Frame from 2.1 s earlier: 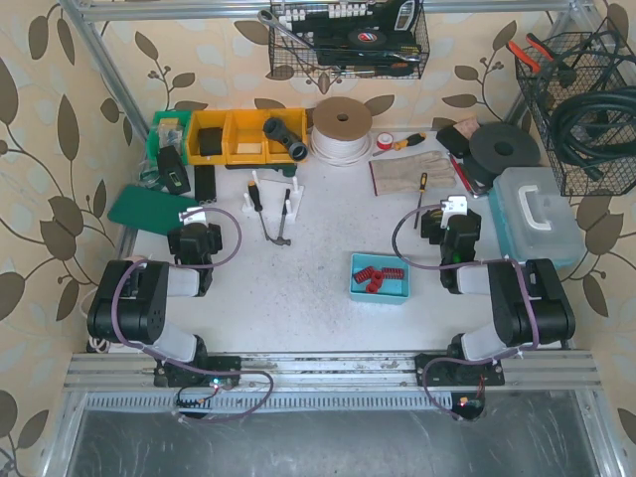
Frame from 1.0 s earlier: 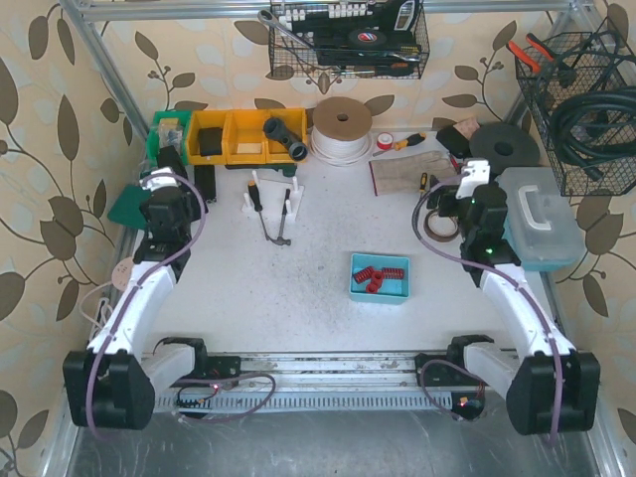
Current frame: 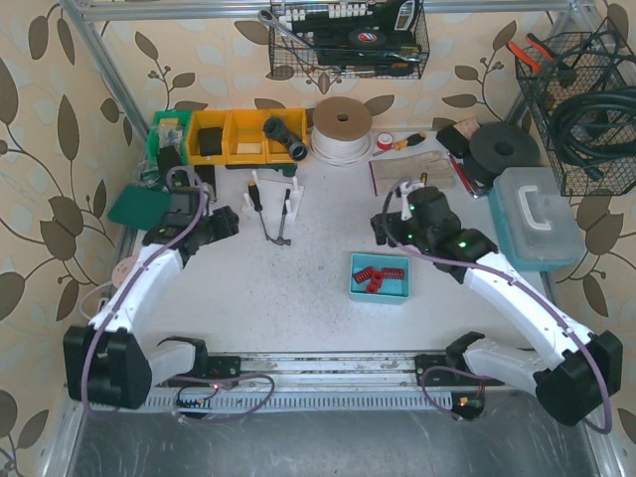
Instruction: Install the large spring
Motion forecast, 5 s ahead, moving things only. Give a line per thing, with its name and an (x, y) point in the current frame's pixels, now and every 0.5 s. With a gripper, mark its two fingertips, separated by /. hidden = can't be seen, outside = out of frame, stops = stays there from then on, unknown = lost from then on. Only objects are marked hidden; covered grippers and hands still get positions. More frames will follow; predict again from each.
black and yellow screwdriver: (257, 204) (257, 204) (257, 204) (257, 204) (259, 205) (260, 205) (256, 200) (232, 202) (190, 227) (168, 251) (169, 259)
robot's left gripper: (216, 226)/(238, 218) (242, 221)/(253, 219) (251, 225)/(263, 224) (260, 218)/(270, 217) (262, 224)/(268, 223) (264, 223)/(266, 223) (263, 216)/(265, 216) (236, 220)/(238, 220) (200, 246)/(201, 245) (186, 265)/(188, 263) (185, 272)/(186, 271)
robot's right gripper: (373, 220)/(408, 215) (353, 237)/(384, 223) (356, 230)/(388, 217) (356, 229)/(388, 217) (357, 229)/(390, 216) (358, 228)/(391, 216) stops

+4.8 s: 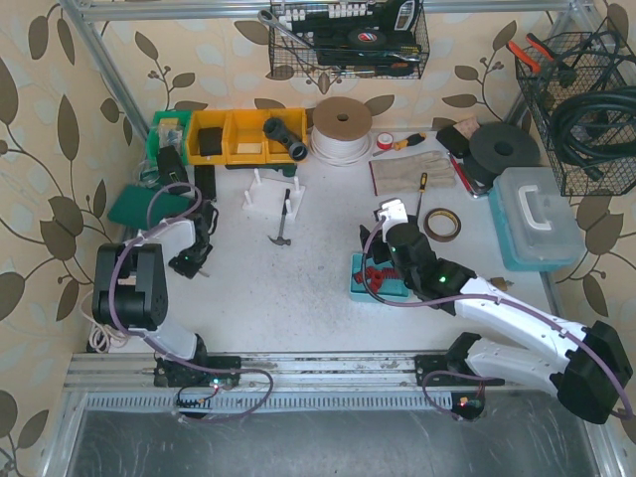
small claw hammer: (283, 222) (283, 222) (283, 222) (283, 222) (283, 222) (283, 222) (283, 222) (283, 222) (279, 220) (269, 212) (240, 212)
robot's left gripper: (186, 269)/(188, 267) (184, 274)/(187, 269) (179, 275)/(192, 258) (192, 238)/(214, 221) (257, 227)/(274, 227) (274, 224)/(285, 227) (277, 224)/(286, 227) (279, 225)/(286, 226) (279, 224)/(282, 225) (271, 213)/(274, 213) (235, 207)/(238, 208)
robot's right gripper: (362, 227)/(395, 216) (363, 227)/(396, 216) (360, 230)/(392, 218) (338, 241)/(371, 221) (343, 237)/(378, 218) (345, 236)/(380, 218) stops

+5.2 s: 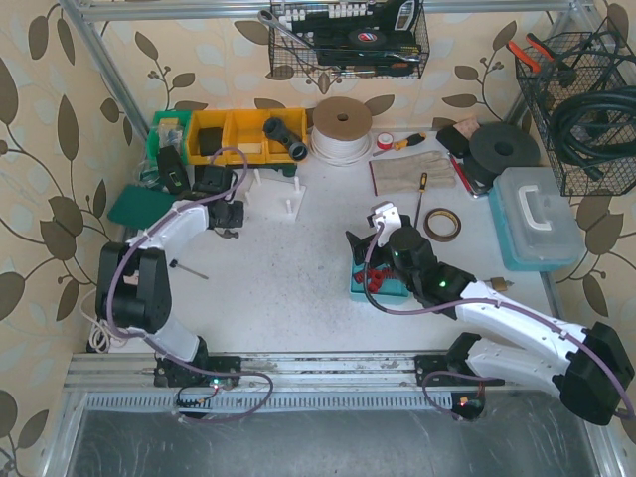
small claw hammer: (230, 213) (222, 224) (221, 233) stops
robot's left gripper: (228, 217)/(232, 217) (220, 237)/(224, 237) (211, 237)/(227, 235) (218, 212)/(243, 207) (283, 232)/(301, 235) (351, 256)/(364, 265) (365, 262)/(380, 275) (370, 269)/(387, 283) (370, 274)/(383, 285) (373, 276)/(381, 283) (374, 267)/(382, 274)
robot's right gripper: (348, 233)/(384, 216) (349, 233)/(385, 216) (350, 233)/(386, 217) (373, 229)/(411, 224) (388, 243)/(425, 247) (412, 234)/(447, 246) (431, 239)/(465, 255) (438, 240)/(472, 258) (439, 240)/(472, 257) (438, 239)/(471, 256) (428, 241)/(460, 254)

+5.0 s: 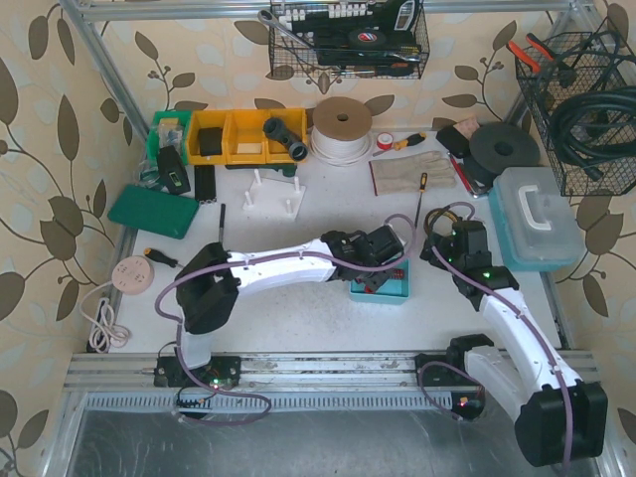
robot's left gripper: (374, 265)/(383, 273) (350, 229)/(360, 236) (269, 196)/(280, 199) (249, 191)/(259, 192) (248, 167)/(258, 168) (251, 166)/(261, 166) (249, 164)/(259, 165) (251, 162)/(261, 162) (251, 166)/(261, 167) (248, 171)/(264, 171) (240, 166)/(254, 166)
robot's right gripper: (427, 241)/(460, 254) (405, 228)/(438, 234) (348, 246)/(377, 231) (351, 245)/(382, 229) (360, 240)/(393, 226) (361, 240)/(394, 226) (361, 240)/(394, 226) (362, 239)/(395, 225) (363, 239)/(396, 226) (364, 239)/(397, 225) (379, 236)/(415, 230)

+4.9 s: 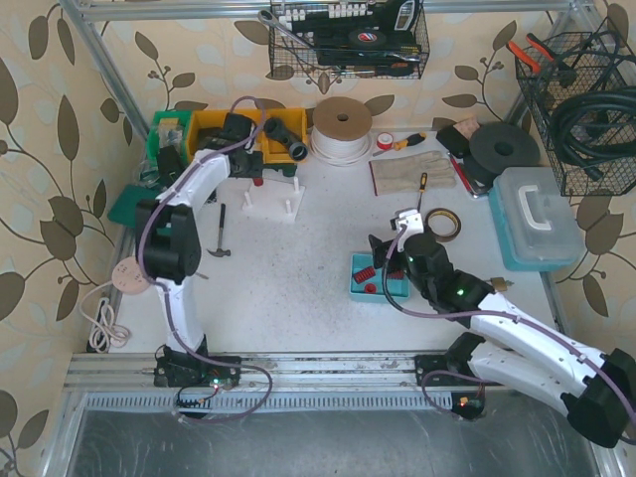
large red spring: (364, 274) (364, 274) (364, 274) (364, 274) (364, 274) (364, 275) (365, 276) (369, 271) (375, 267) hidden (343, 249)
robot's left gripper: (242, 169)/(258, 169) (266, 185)/(277, 187) (332, 225)/(340, 233) (288, 220)/(302, 226) (250, 229)/(264, 232) (235, 231)/(248, 234) (234, 233)/(247, 235) (234, 232)/(247, 234) (233, 232)/(247, 234) (260, 217)/(282, 223) (282, 221)/(302, 230)
robot's right gripper: (371, 237)/(406, 227) (398, 234)/(434, 235) (416, 234)/(447, 241) (388, 252)/(409, 259) (376, 259)/(392, 269) (365, 263)/(378, 273) (364, 270)/(375, 281) (369, 268)/(376, 275) (377, 258)/(385, 265) (363, 226)/(373, 225) (333, 253)/(339, 243)

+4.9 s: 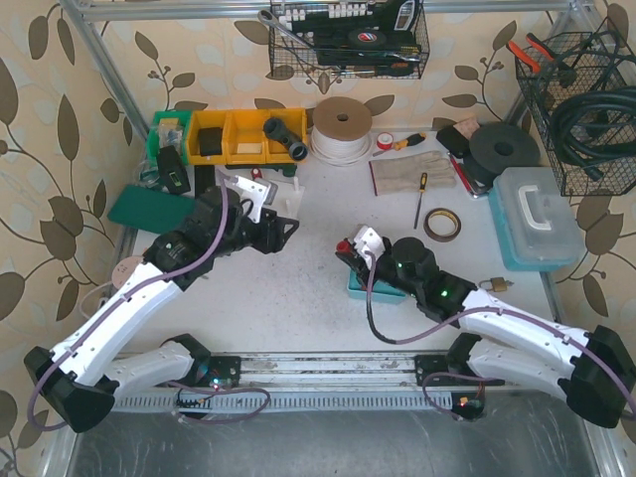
large red spring: (346, 248) (331, 253) (320, 255) (320, 253) (318, 246) hidden hidden hidden (246, 189) (246, 195) (247, 200)
robot's left gripper: (276, 215)/(298, 225) (310, 244)/(326, 257) (315, 247)/(329, 258) (323, 249)/(329, 254) (312, 236)/(320, 241) (259, 194)/(269, 196) (240, 192)/(250, 193) (239, 187)/(249, 188) (242, 186)/(251, 186) (242, 190)/(251, 191) (239, 193)/(254, 193)
robot's right gripper: (338, 252)/(345, 243) (318, 264)/(323, 252) (317, 260)/(322, 250) (318, 258)/(324, 247) (317, 266)/(337, 233) (338, 250)/(371, 220) (344, 245)/(379, 219) stops

